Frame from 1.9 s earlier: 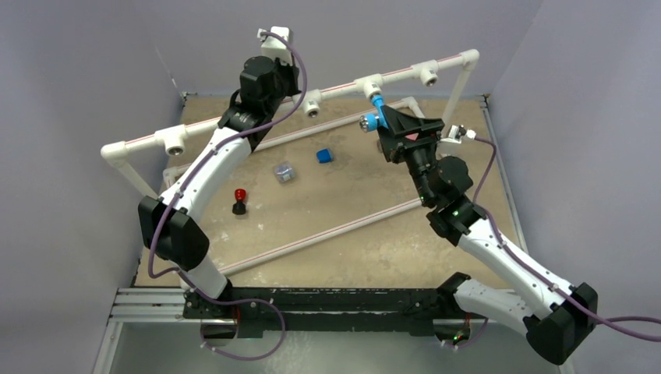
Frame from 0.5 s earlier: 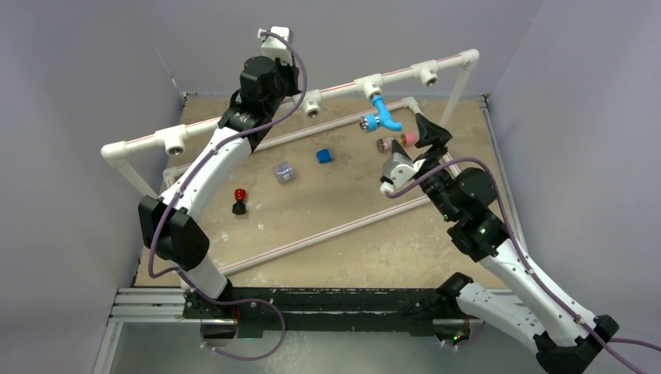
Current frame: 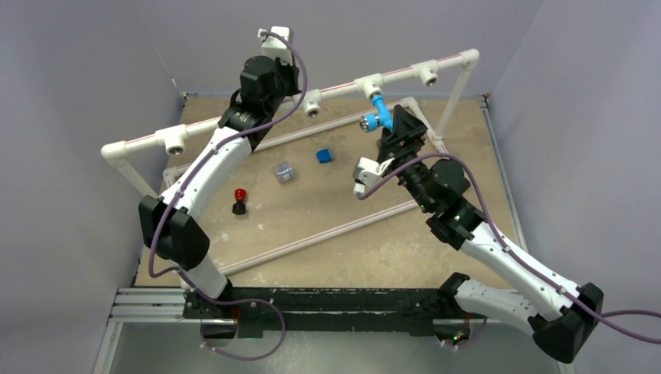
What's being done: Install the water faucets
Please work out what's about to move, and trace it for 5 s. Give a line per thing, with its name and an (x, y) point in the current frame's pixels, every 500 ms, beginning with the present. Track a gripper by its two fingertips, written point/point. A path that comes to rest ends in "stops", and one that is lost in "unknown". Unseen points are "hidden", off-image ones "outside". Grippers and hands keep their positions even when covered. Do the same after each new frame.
robot's right gripper: (383, 126)/(394, 106) (378, 118)/(382, 108) (377, 117)/(382, 111) (375, 116)/(385, 113) (379, 112)/(383, 115) (378, 113)/(376, 119) (368, 122)/(362, 139) (393, 132)/(396, 145) (390, 145)/(424, 132) (391, 137)/(415, 115) (377, 126)/(387, 107)

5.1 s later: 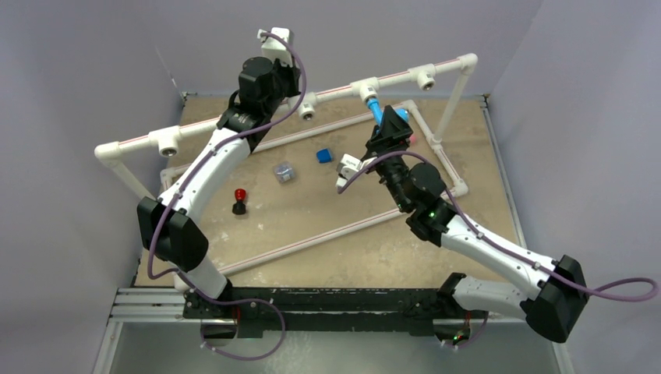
blue water faucet: (385, 118) (385, 118) (379, 120) (369, 122) (365, 125) stops
robot's right gripper: (376, 124)/(385, 106) (379, 115)/(382, 111) (372, 118)/(379, 113) (362, 118)/(369, 119) (366, 120)/(366, 125) (366, 126)/(360, 139) (380, 138)/(388, 147) (384, 143)/(416, 125) (375, 136)/(394, 109) (365, 134)/(376, 109) (361, 127)/(363, 121)

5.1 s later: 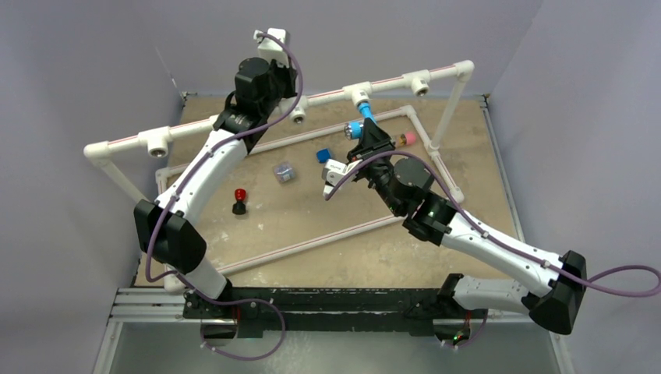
blue water faucet: (364, 124) (367, 120) (373, 116) (375, 115) (373, 108) stops
robot's left gripper: (296, 71)/(298, 72) (296, 72)/(298, 72) (296, 72)/(298, 72) (294, 65)/(296, 65) (282, 65)/(284, 65) (271, 63)/(274, 64) stops
robot's right gripper: (361, 126)/(362, 122) (359, 126)/(366, 120) (368, 117)/(375, 119) (375, 112)/(376, 117) (373, 106)/(372, 112) (367, 103)/(365, 109) (369, 113)/(368, 129) (378, 125)/(400, 124) (400, 130)/(430, 108) (374, 127)/(387, 104) (370, 103)/(378, 87)

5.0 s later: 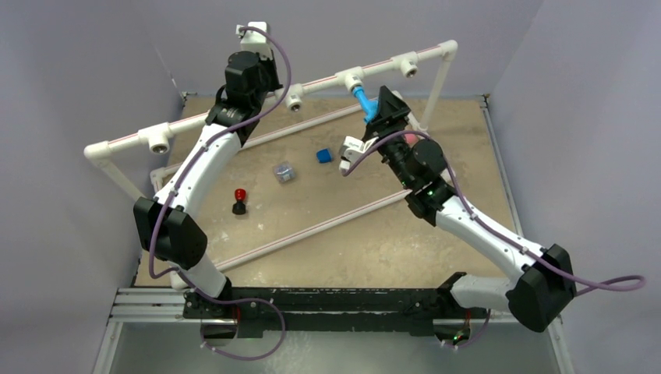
blue water faucet: (372, 106) (372, 106) (368, 111) (361, 114) stops
robot's right gripper: (371, 104)/(380, 87) (368, 102)/(372, 95) (360, 111)/(370, 106) (351, 110)/(356, 111) (354, 105)/(352, 111) (355, 109)/(351, 123) (357, 140)/(371, 139) (381, 133)/(410, 110) (368, 128)/(385, 102) (359, 121)/(369, 99) (355, 111)/(359, 104)

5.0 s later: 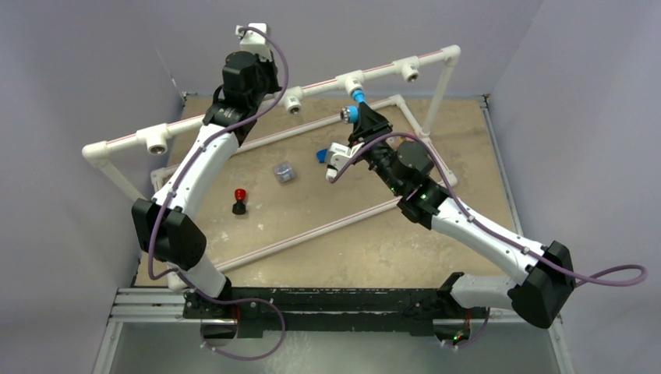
robot's right gripper: (356, 111)/(358, 105) (353, 111)/(362, 104) (358, 106)/(364, 107) (364, 112)/(362, 117) (357, 123)/(351, 135) (372, 132)/(376, 142) (383, 134)/(412, 123) (377, 137)/(399, 112) (362, 124)/(371, 103) (361, 114)/(364, 108) (355, 120)/(363, 115)

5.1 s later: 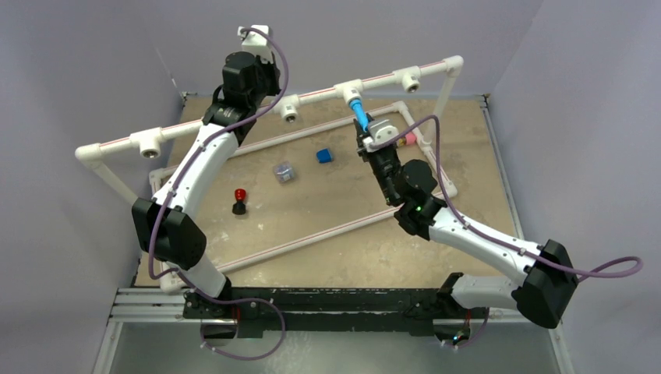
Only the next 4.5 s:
robot's right gripper: (353, 119)/(361, 115) (351, 117)/(354, 119) (353, 115)/(352, 119) (363, 125)/(357, 138) (371, 140)/(387, 141) (375, 139)/(403, 116) (358, 132)/(371, 108) (347, 122)/(352, 110) (345, 121)/(352, 111) (347, 112)/(360, 110)

